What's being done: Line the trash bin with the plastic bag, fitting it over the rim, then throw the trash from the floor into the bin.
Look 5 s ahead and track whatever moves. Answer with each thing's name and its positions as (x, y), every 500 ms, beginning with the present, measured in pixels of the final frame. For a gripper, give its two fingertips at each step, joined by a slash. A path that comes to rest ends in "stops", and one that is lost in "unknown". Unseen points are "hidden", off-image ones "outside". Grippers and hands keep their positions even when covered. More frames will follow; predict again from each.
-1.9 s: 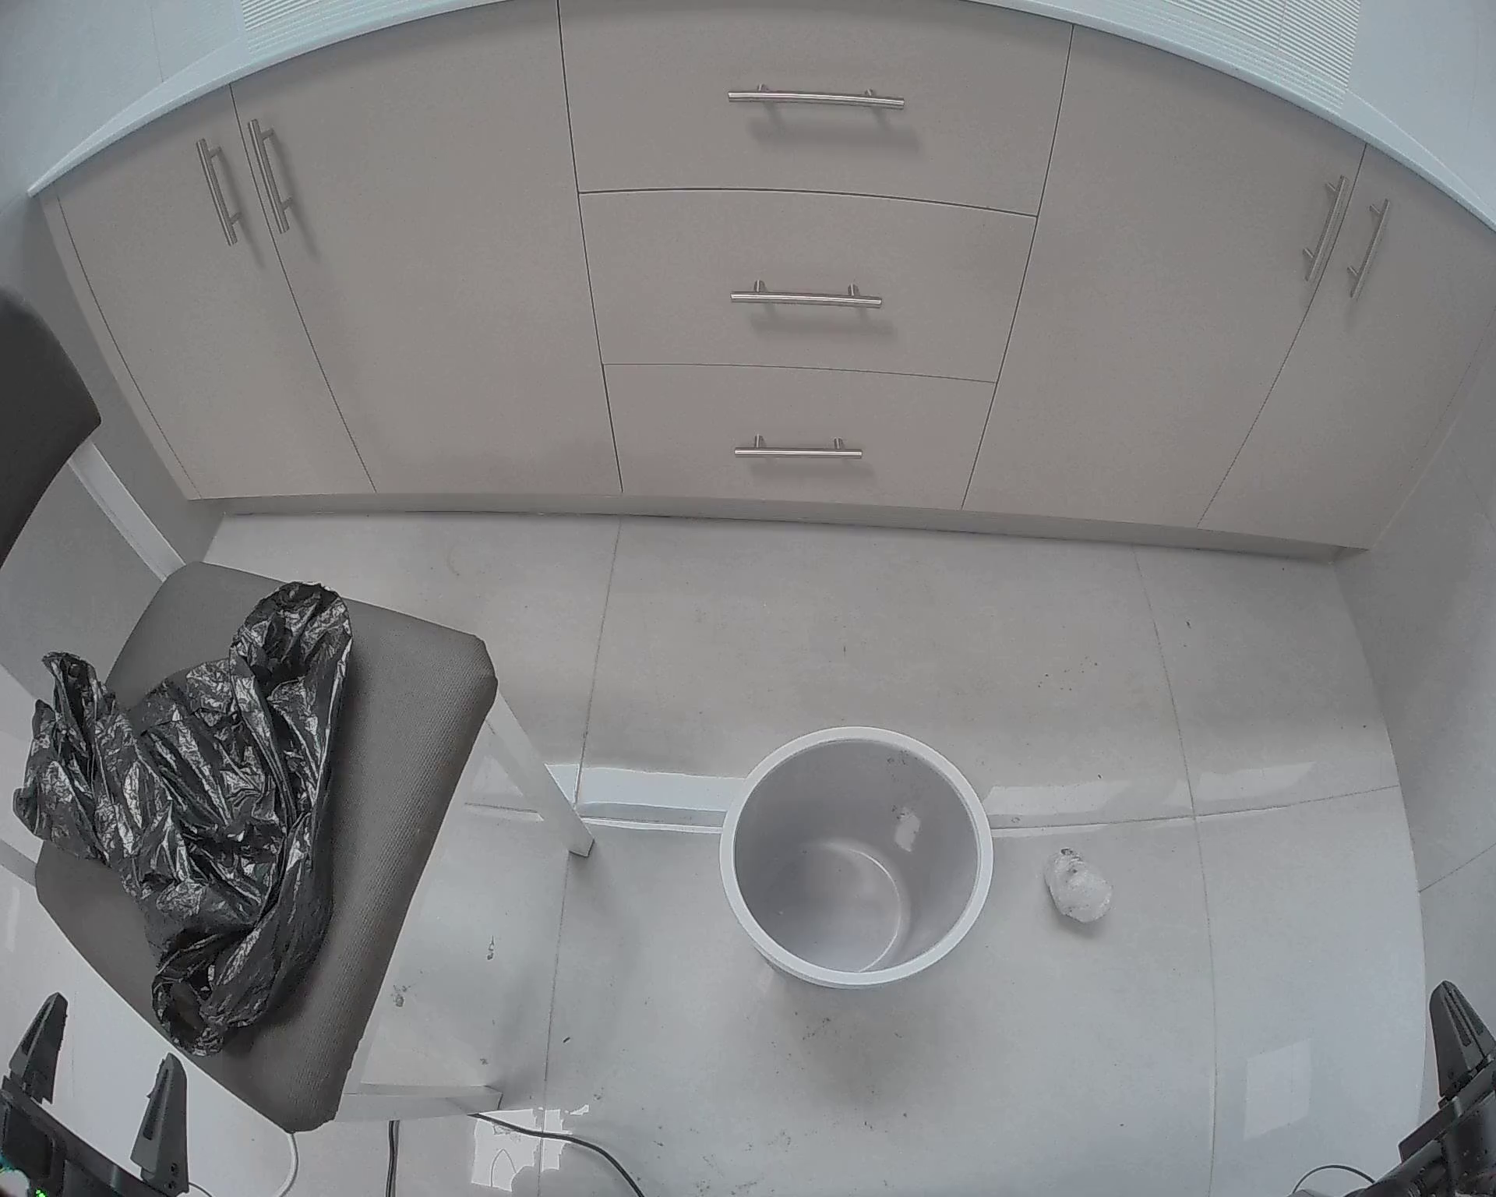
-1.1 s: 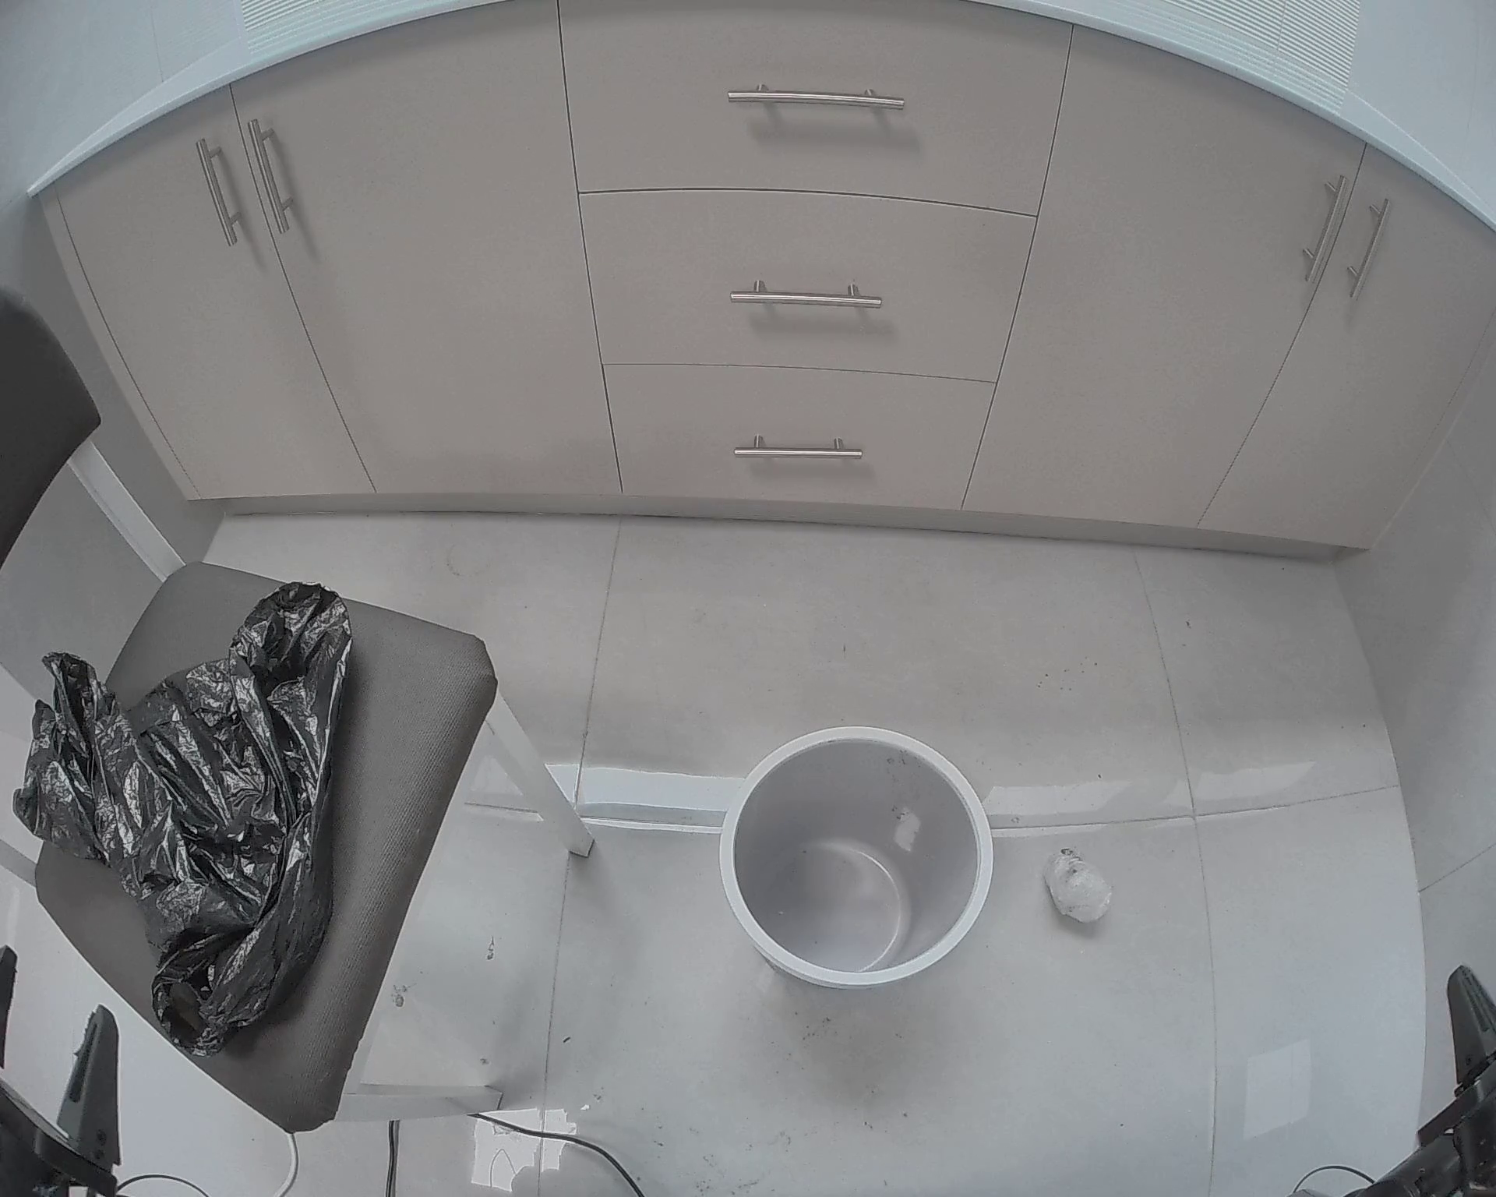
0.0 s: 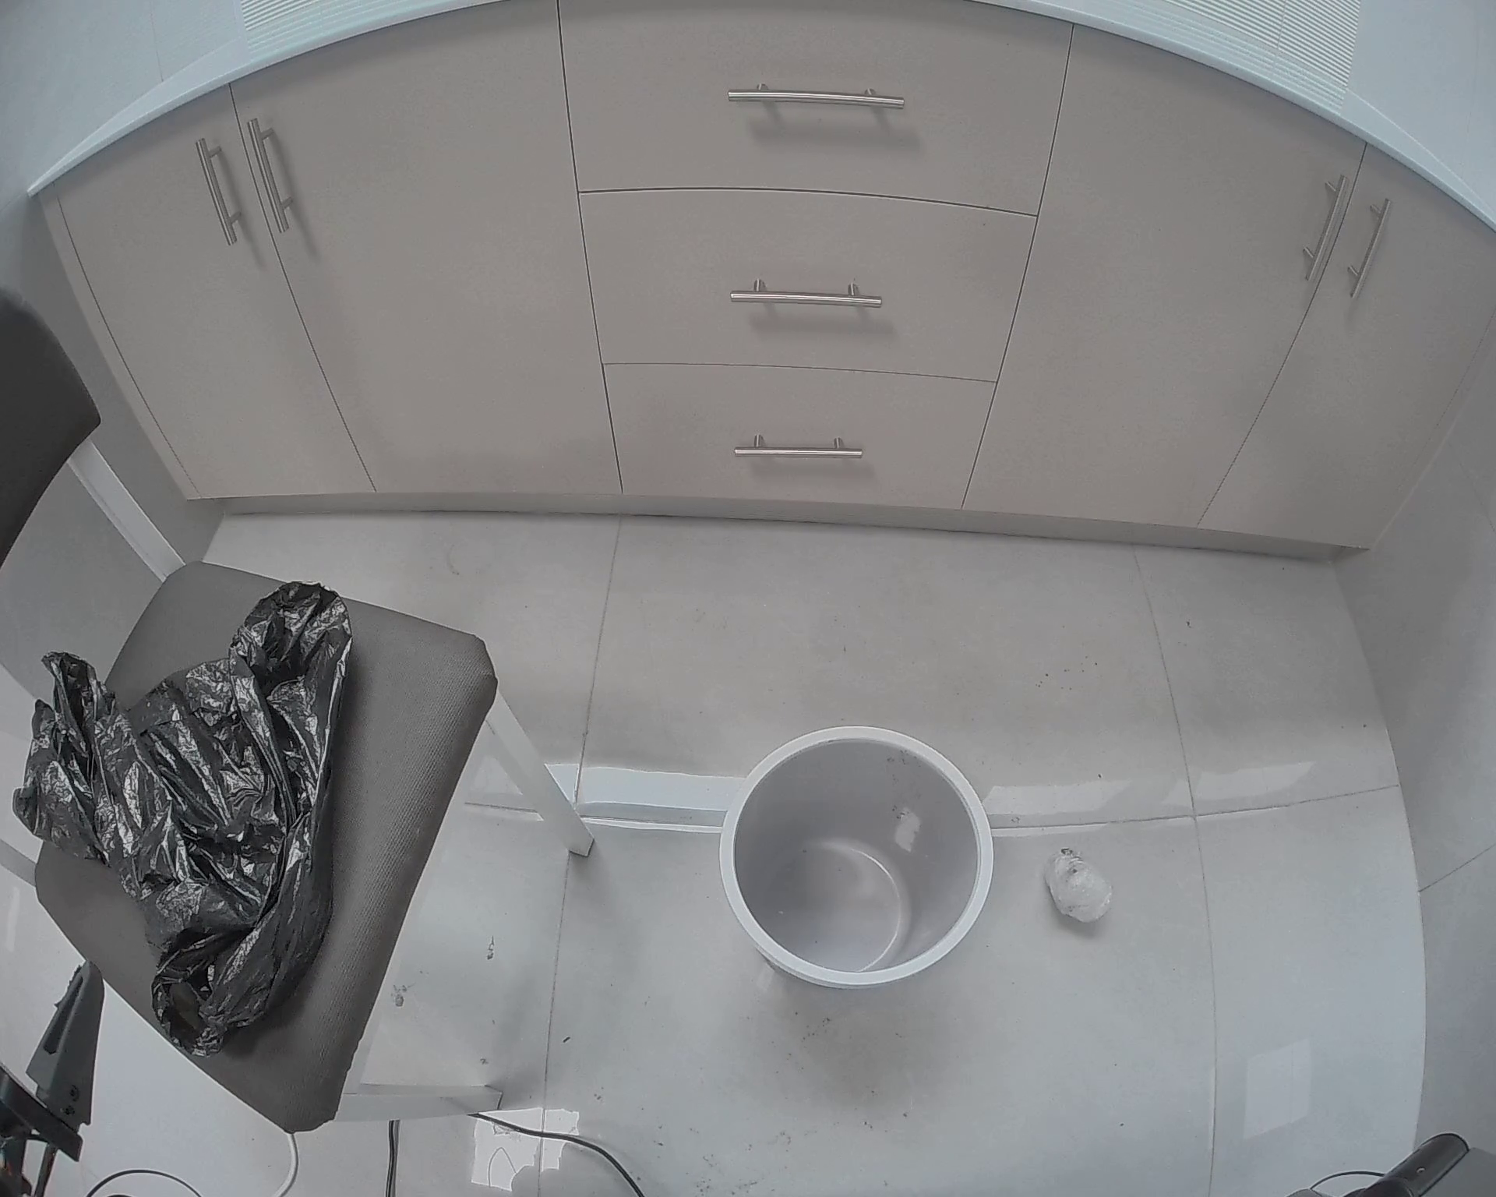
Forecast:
black plastic bag: (206, 811) (206, 811) (206, 811) (206, 811) (204, 811) (198, 815) (267, 777) (400, 748) (544, 725) (687, 701) (685, 688)
robot's left gripper: outside/(89, 966) (34, 861)/(138, 925) (131, 691)/(246, 732) (165, 610)/(272, 636) (189, 615)/(291, 638) (250, 641)/(256, 642) (322, 597)/(329, 596) (541, 437)/(548, 431) (671, 442)/(678, 432) stops
robot's right gripper: outside (1445, 524)/(1447, 525) (1354, 534)/(1356, 535) (1321, 582)/(1324, 583) (1312, 595)/(1314, 596) (1312, 595)/(1314, 596) (1311, 595)/(1313, 596) (1270, 629)/(1273, 630) (1037, 784)/(1041, 782) (836, 1025)/(840, 1021) (812, 1084)/(862, 1048)

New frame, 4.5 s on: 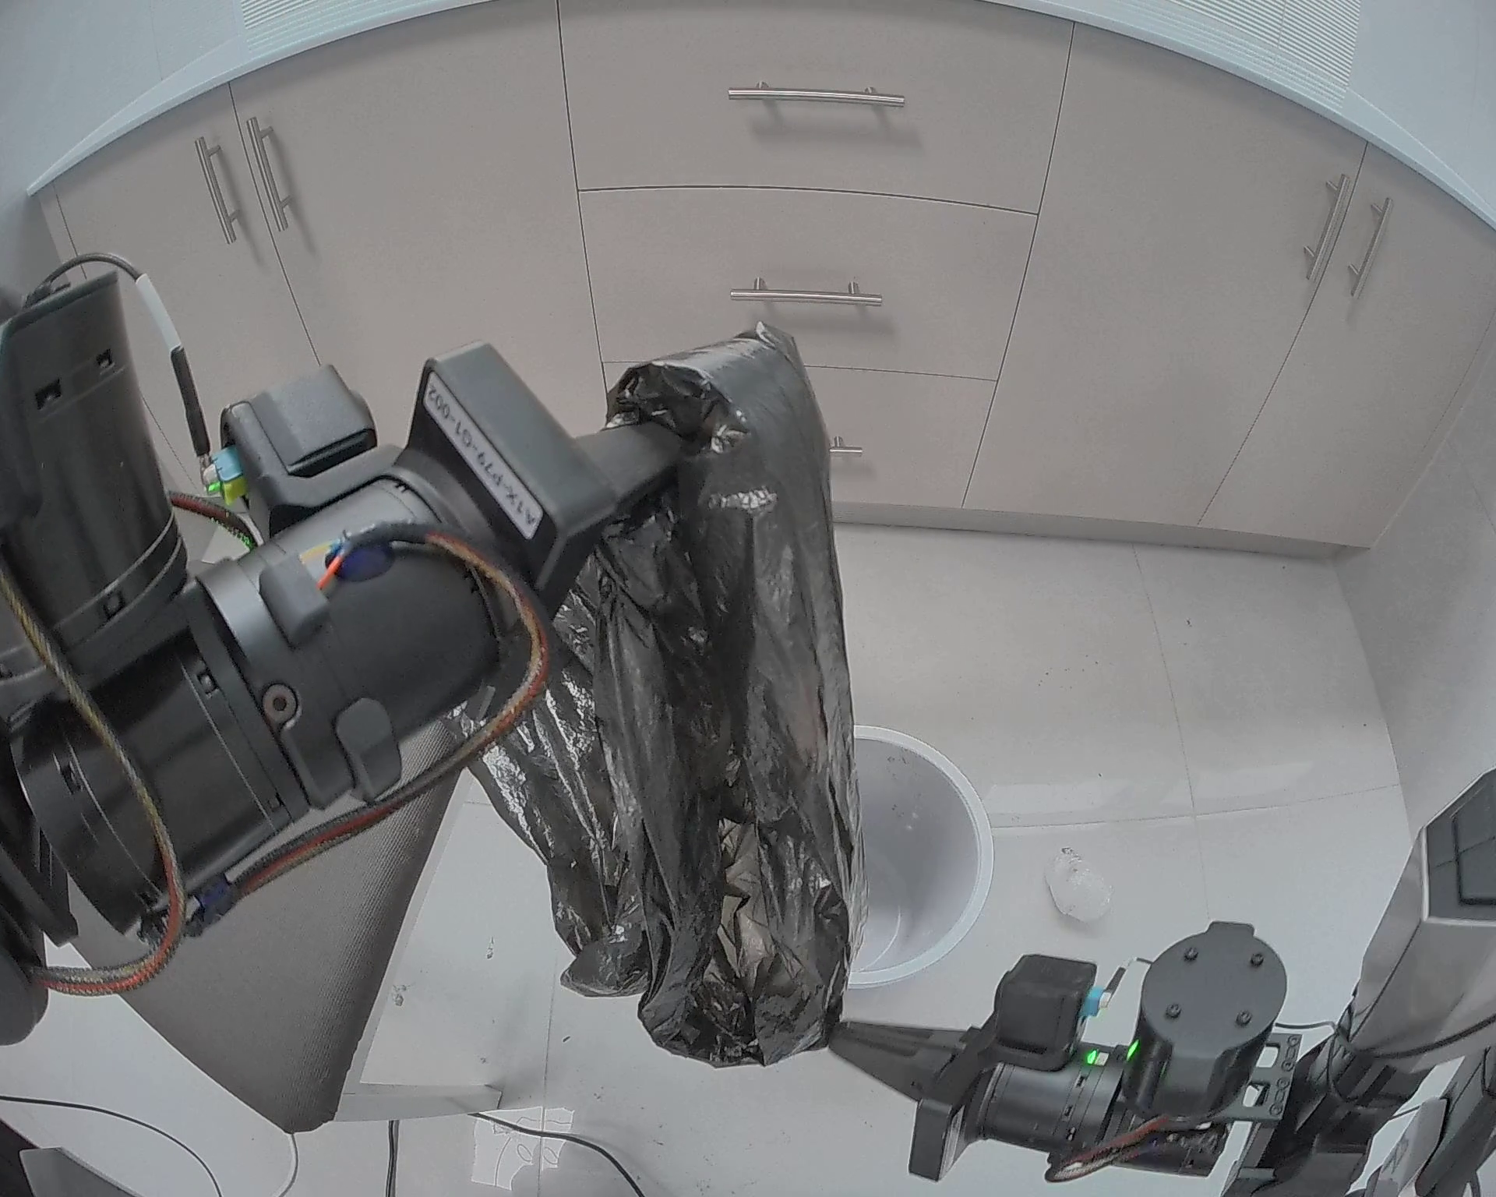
black plastic bag: (687, 701) (685, 688) (682, 674) (693, 658) (724, 638) (784, 622) (874, 665) (950, 717) (968, 736) (921, 774) (886, 790)
robot's left gripper: (676, 448)/(682, 437) (670, 445)/(676, 434) (659, 433)/(666, 422) (649, 433)/(654, 422) (650, 450)/(656, 439) (705, 539)/(712, 530) (809, 628)/(816, 621) (871, 716)/(877, 711) (890, 752)/(896, 747) (845, 753)/(850, 748) (800, 763)/(805, 758)
robot's right gripper: (836, 1025)/(840, 1021) (812, 1084)/(862, 1048) (725, 1015)/(851, 958) (708, 930)/(846, 893) (782, 893)/(791, 890) (881, 829)/(889, 827) (977, 815)/(984, 812) (1026, 799)/(1033, 796) (1044, 804)/(1051, 802) (1020, 854)/(1027, 852) (993, 855)/(1000, 853)

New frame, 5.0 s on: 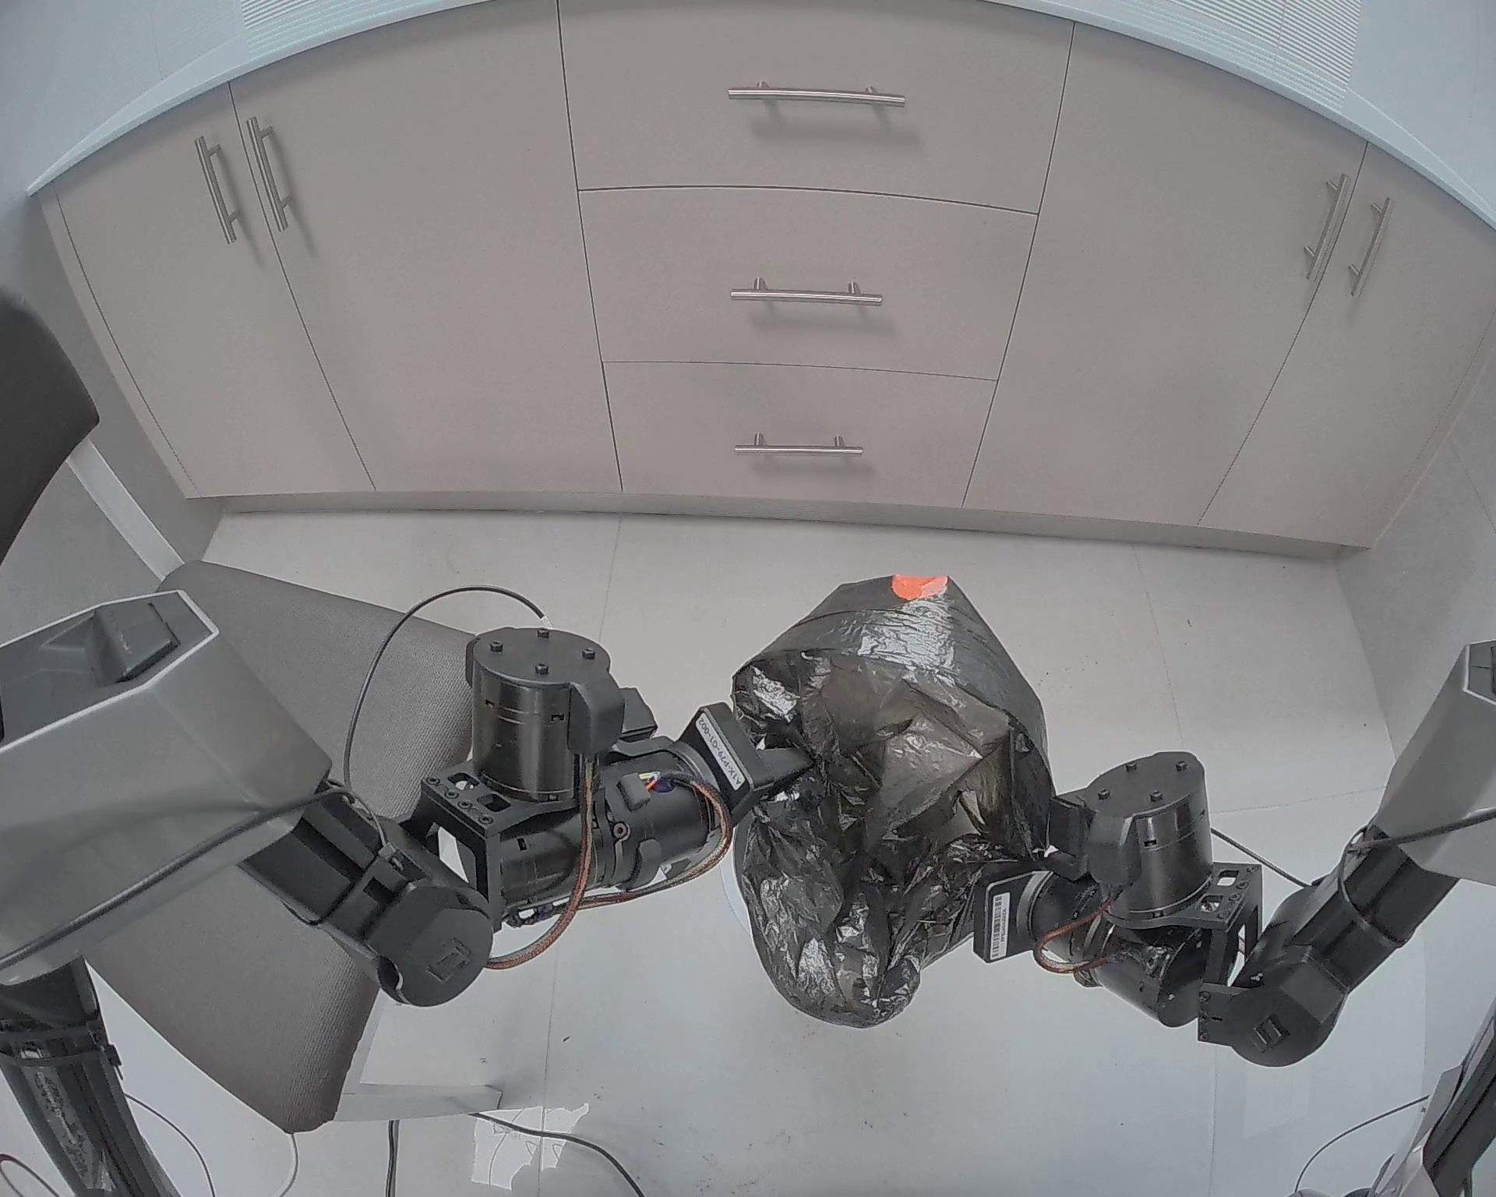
black plastic bag: (886, 790) (878, 801) (871, 812) (863, 825) (854, 849) (845, 869) (844, 883) (848, 881) (853, 875) stops
robot's left gripper: (800, 763)/(805, 758) (775, 773)/(779, 769) (758, 788)/(762, 784) (752, 802)/(756, 799) (736, 811)/(741, 808) (726, 831)/(731, 829) (723, 844)/(728, 842) (726, 849)/(731, 847) (704, 845)/(710, 843) (713, 858)/(718, 857) (721, 874)/(727, 874)
robot's right gripper: (993, 855)/(1000, 853) (988, 863)/(995, 861) (984, 859)/(990, 858) (979, 872)/(985, 871) (977, 900)/(983, 898) (975, 924)/(980, 922) (976, 943)/(982, 941) (982, 941)/(988, 938) (999, 892)/(1005, 890) (1002, 906)/(1007, 904) (1001, 917)/(1007, 915)

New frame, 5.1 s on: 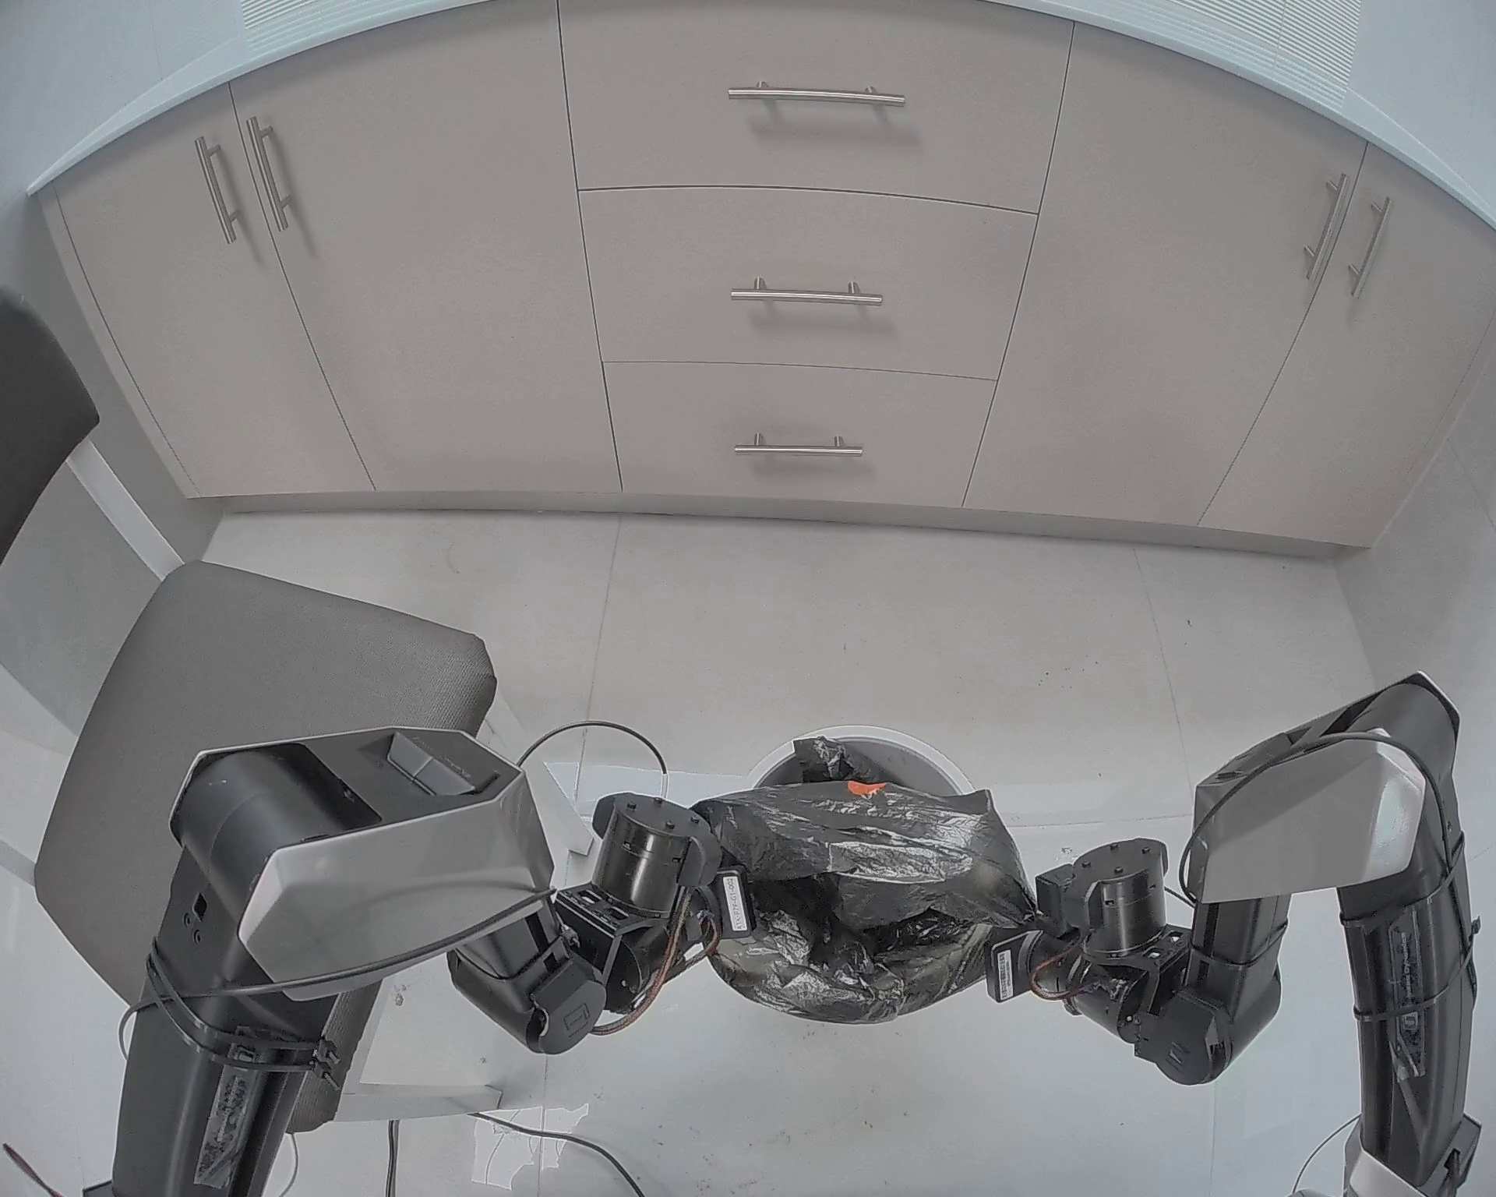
black plastic bag: (860, 886) (857, 887) (854, 888) (853, 881) (853, 870) (850, 848) (843, 835) (841, 837) (844, 843) stops
robot's left gripper: (714, 876)/(720, 875) (711, 911)/(716, 911) (702, 921)/(708, 922) (701, 890)/(707, 890) (706, 864)/(712, 864) (696, 838)/(701, 839) (688, 825)/(693, 825) stops
robot's right gripper: (1003, 916)/(1009, 914) (988, 938)/(993, 935) (1001, 931)/(1007, 929) (1009, 876)/(1014, 874) (1007, 867)/(1012, 865) (1005, 828)/(1010, 827) (999, 821)/(1005, 820) (961, 836)/(1039, 822) (963, 807)/(1063, 791) (939, 739)/(1046, 697) (853, 678)/(956, 625)

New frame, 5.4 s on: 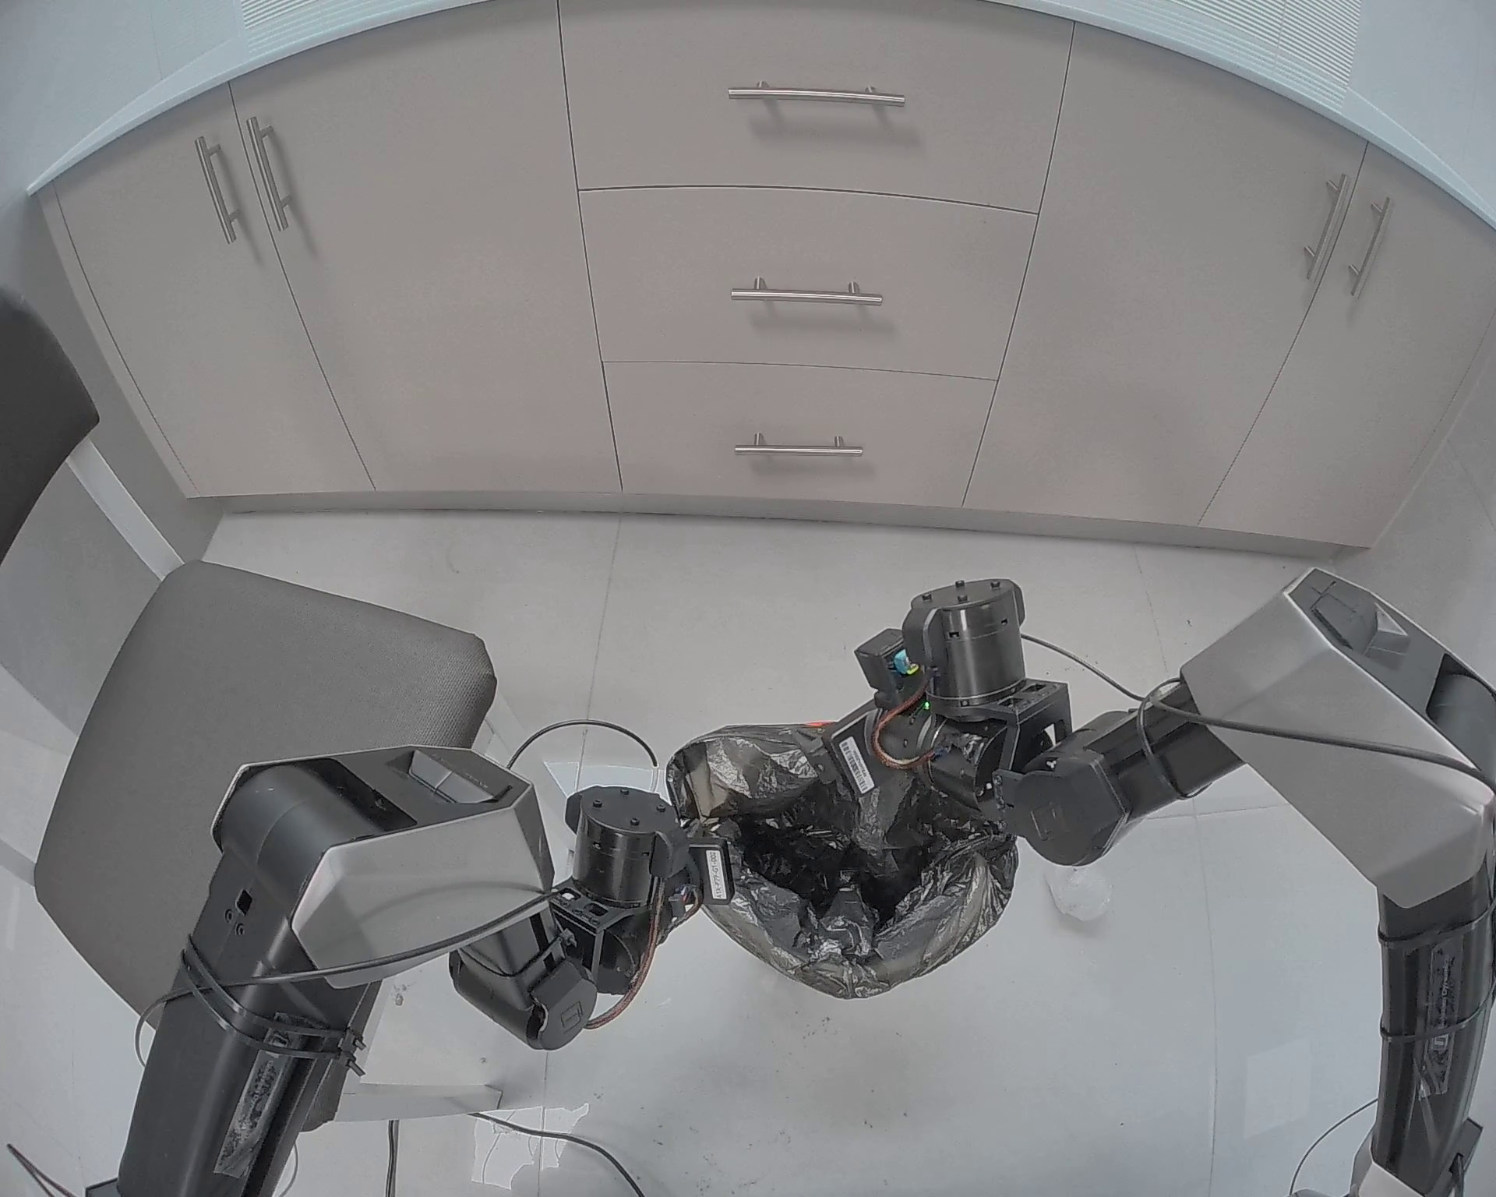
robot's left gripper: (690, 824)/(696, 824) (691, 824)/(697, 824) (693, 827)/(699, 827) (695, 827)/(701, 827) (693, 826)/(702, 827) (645, 824)/(752, 826) stops
robot's right gripper: (806, 729)/(904, 665) (813, 766)/(907, 700) (832, 764)/(923, 699) (839, 719)/(930, 663) (828, 716)/(918, 662) (824, 694)/(914, 643) (833, 695)/(924, 651) (873, 704)/(970, 670) (907, 707)/(1001, 677) (939, 725)/(1028, 699) (958, 734)/(1043, 711)

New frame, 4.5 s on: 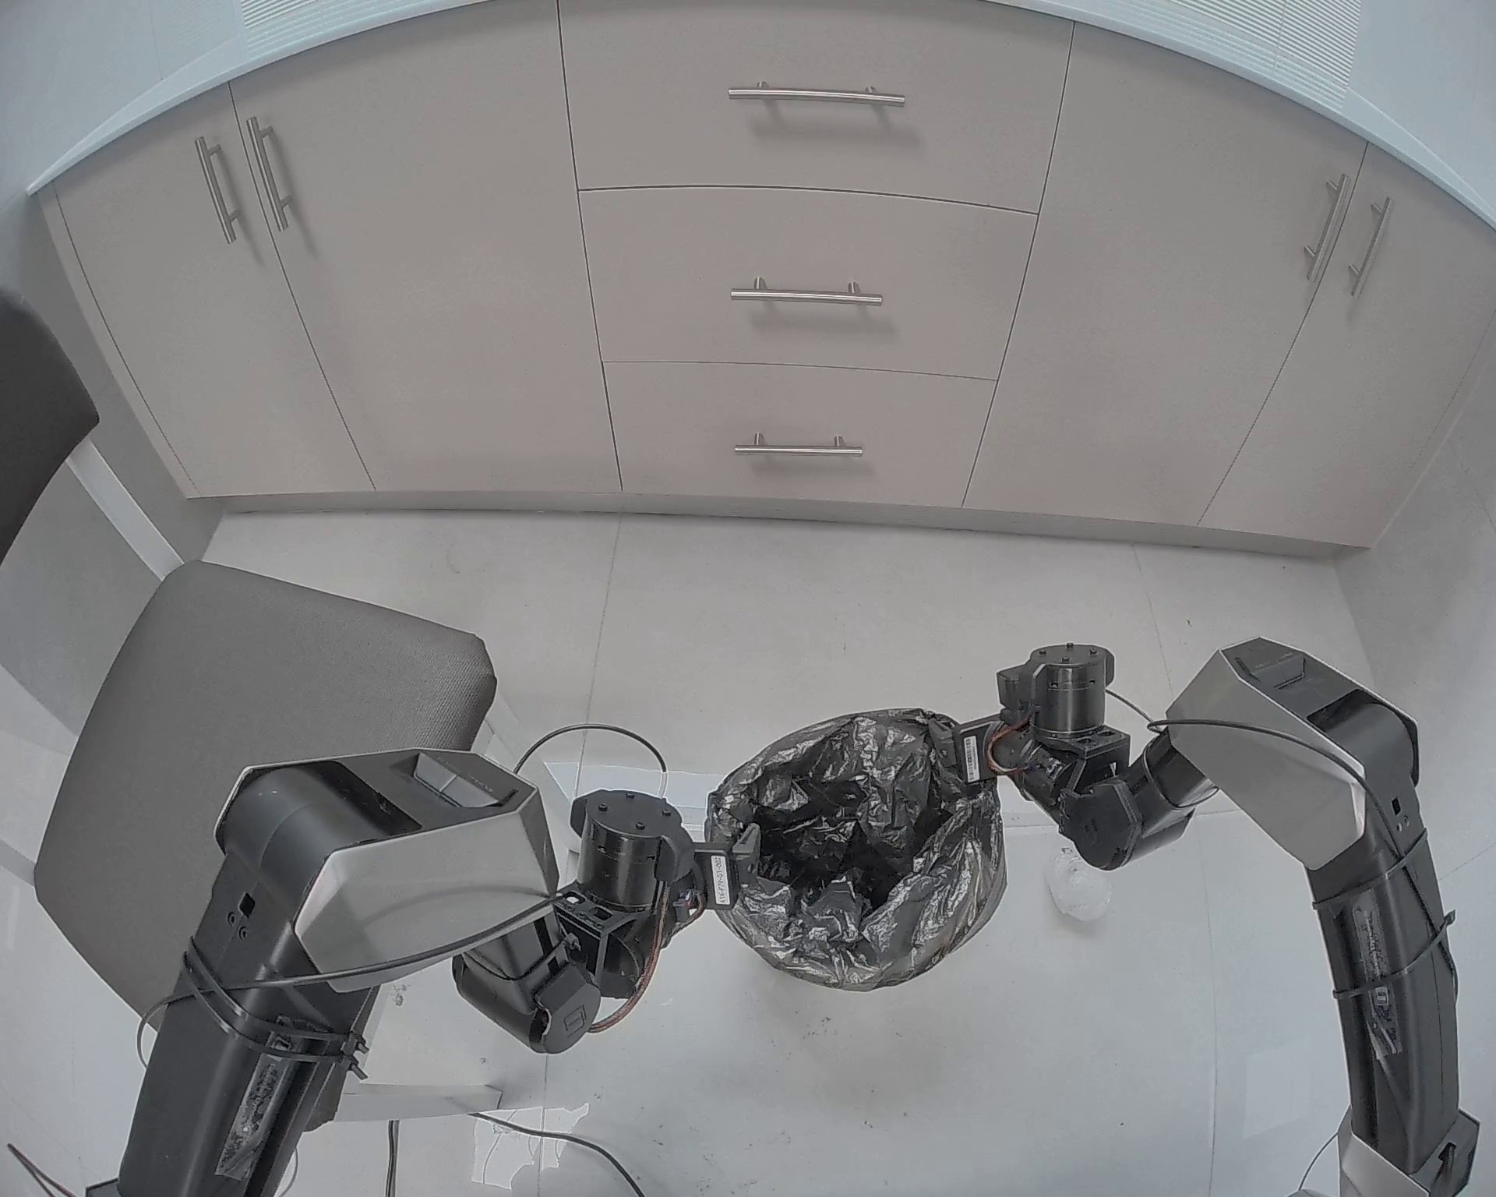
robot's right gripper: (939, 725)/(1028, 699) (958, 734)/(1043, 711) (966, 726)/(1054, 698) (991, 810)/(1075, 778) (998, 832)/(1081, 798) (1002, 832)/(1085, 796) (1017, 786)/(1106, 755) (935, 762)/(1028, 729) (906, 785)/(995, 755) stops

